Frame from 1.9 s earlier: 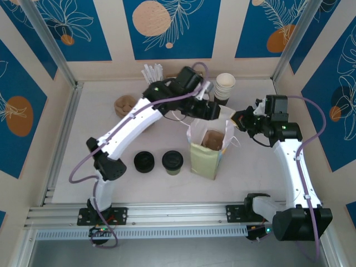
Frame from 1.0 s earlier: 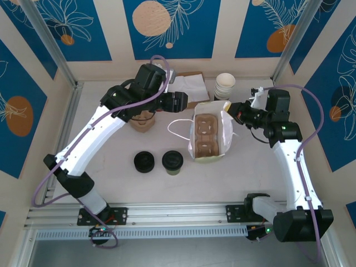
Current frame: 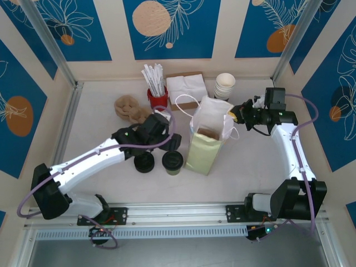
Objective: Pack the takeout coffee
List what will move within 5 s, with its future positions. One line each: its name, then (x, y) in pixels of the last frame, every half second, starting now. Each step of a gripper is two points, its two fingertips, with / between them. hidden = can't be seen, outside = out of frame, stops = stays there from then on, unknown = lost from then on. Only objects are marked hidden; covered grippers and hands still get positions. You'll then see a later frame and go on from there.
pale green paper bag: (209, 136) (211, 138) (211, 139) (212, 139) (213, 138) (214, 137) (214, 137) (215, 137) (215, 140) (211, 141) (204, 140)
green cup with black lid: (172, 162) (172, 162) (172, 162) (172, 162) (172, 162) (172, 162) (172, 162) (173, 162) (173, 155) (175, 137) (183, 128)
brown pulp cup carrier: (205, 147) (207, 149) (208, 149) (210, 150) (210, 149) (210, 149) (209, 148) (210, 148) (214, 150) (209, 152) (201, 151)
robot's left gripper: (159, 133)/(177, 139) (164, 146)/(183, 156) (163, 153)/(182, 161) (161, 156)/(179, 163) (164, 156)/(180, 162) (163, 158)/(179, 163) (166, 157)/(182, 163) (167, 157)/(181, 162) (163, 152)/(178, 156) (158, 131)/(175, 137) (159, 116)/(175, 124)
robot's right gripper: (230, 112)/(230, 113) (230, 114)/(230, 114) (231, 116)/(231, 116) (232, 116)/(233, 116) (234, 115)/(234, 116) (235, 115)/(235, 115) (236, 115)/(236, 115) (236, 115)/(236, 115) (237, 116)/(237, 116) (231, 121)/(231, 121) (224, 119)/(224, 119)

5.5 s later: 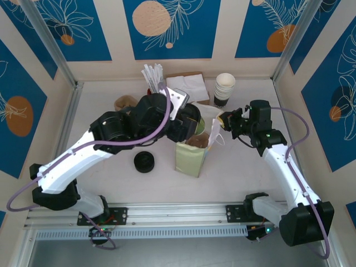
green cup with black lid: (192, 118) (196, 122) (196, 129) hidden (204, 133) (206, 133) (207, 135) (207, 138) (206, 139) (204, 139) (199, 138)
robot's left gripper: (176, 114)/(193, 123) (184, 115)/(200, 123) (188, 122)/(203, 128) (193, 125)/(207, 132) (197, 123)/(212, 130) (198, 124)/(213, 131) (198, 125)/(214, 131) (199, 128)/(214, 134) (198, 131)/(214, 137) (196, 131)/(211, 137) (191, 130)/(206, 137)
robot's right gripper: (218, 117)/(219, 118) (218, 117)/(218, 118) (218, 122)/(218, 122) (219, 122)/(221, 128) (224, 116)/(227, 123) (223, 122)/(226, 127) (223, 124)/(224, 125) (224, 124)/(224, 125) (223, 124)/(223, 125) (222, 125)/(222, 125) (218, 123)/(218, 123)

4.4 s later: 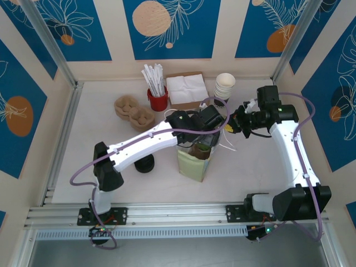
green cup with black lid: (205, 140) (199, 139) (200, 137) stops
robot's left gripper: (196, 130)/(212, 136) (191, 130)/(206, 137) (191, 129)/(206, 137) (191, 126)/(205, 134) (189, 124)/(204, 131) (190, 125)/(204, 131) (188, 125)/(203, 131) (187, 124)/(202, 130) (188, 124)/(202, 130) (189, 126)/(203, 132) (191, 126)/(205, 131)
robot's right gripper: (222, 125)/(222, 125) (218, 123)/(218, 123) (214, 124)/(214, 124) (212, 123)/(212, 123) (210, 119)/(210, 120) (210, 118)/(210, 118) stops

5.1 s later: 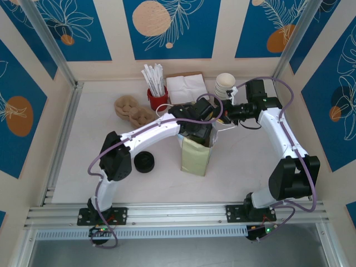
pale green paper bag: (197, 139) (196, 136) (194, 134) (192, 131) (190, 130) (189, 129) (187, 126) stops
green cup with black lid: (198, 135) (197, 131) (195, 128) (194, 125) (193, 122) (192, 119) (190, 115) (191, 115) (189, 121) hidden hidden
brown pulp cup carrier: (197, 149) (196, 145) (196, 141) (195, 137) (194, 135) (192, 133) (190, 130) (190, 130) (187, 133) hidden hidden
robot's left gripper: (191, 126)/(205, 131) (190, 123)/(204, 128) (187, 118)/(201, 123) (184, 117)/(199, 122) (185, 115)/(200, 119) (181, 109)/(196, 114) (176, 107)/(193, 111) (178, 107)/(194, 111) (183, 112)/(198, 116) (186, 113)/(200, 116) (186, 114)/(200, 117)
robot's right gripper: (210, 116)/(210, 117) (212, 114)/(212, 114) (213, 110)/(213, 110) (212, 113)/(212, 113) (211, 113)/(211, 113) (211, 112)/(211, 112) (211, 111)/(211, 111) (210, 109)/(210, 109) stops

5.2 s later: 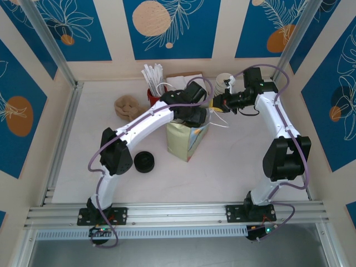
pale green paper bag: (188, 126) (189, 126) (192, 127) (195, 128) (197, 128) (198, 128) (197, 127) (196, 126) (195, 125) (192, 123) (189, 124)
green cup with black lid: hidden hidden hidden hidden hidden hidden (201, 122) (201, 121) (200, 121) (198, 120) (192, 119)
robot's left gripper: (186, 114)/(200, 117) (187, 116)/(201, 119) (189, 117)/(203, 120) (194, 119)/(207, 122) (196, 119)/(209, 122) (197, 119)/(211, 122) (194, 120)/(212, 124) (189, 114)/(208, 118) (188, 109)/(208, 113) (165, 83)/(188, 84) (128, 90)/(152, 87)
robot's right gripper: (209, 107)/(209, 107) (208, 107)/(208, 107) (209, 109)/(209, 109) (214, 111)/(214, 111) (215, 111)/(216, 111) (216, 111)/(216, 111) (216, 110)/(217, 110) (217, 108)/(217, 108) (217, 106)/(217, 106) (213, 105)/(213, 105) (206, 106)/(206, 106)

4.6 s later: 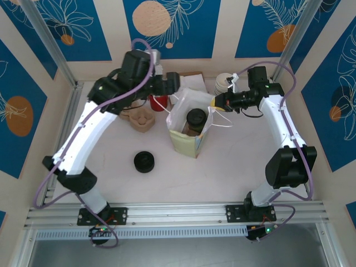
pale green paper bag: (191, 122) (189, 125) (188, 126) (188, 122) (187, 122) (186, 124) (180, 127) stops
green cup with black lid: (196, 120) (190, 119) (188, 119) (189, 118) (188, 119) (185, 121) (177, 122) stops
brown pulp cup carrier: (193, 131) (190, 130) (189, 130) (190, 129) (188, 130) (186, 132) (181, 133) stops
robot's left gripper: (152, 80)/(175, 80) (128, 92)/(151, 89) (127, 97)/(150, 94) (128, 98)/(151, 93) (128, 94)/(150, 89) (127, 92)/(149, 87) (127, 92)/(149, 87) (123, 90)/(145, 85) (124, 79)/(144, 72) (128, 73)/(145, 67) (127, 87)/(139, 82)
robot's right gripper: (211, 105)/(211, 105) (205, 106)/(205, 106) (203, 106)/(203, 106) (201, 101)/(201, 101) (198, 100)/(198, 100) (191, 101)/(191, 101) (182, 100)/(182, 100) (183, 89)/(187, 94) (195, 79)/(201, 85) (212, 56)/(217, 63) (206, 78)/(211, 84)

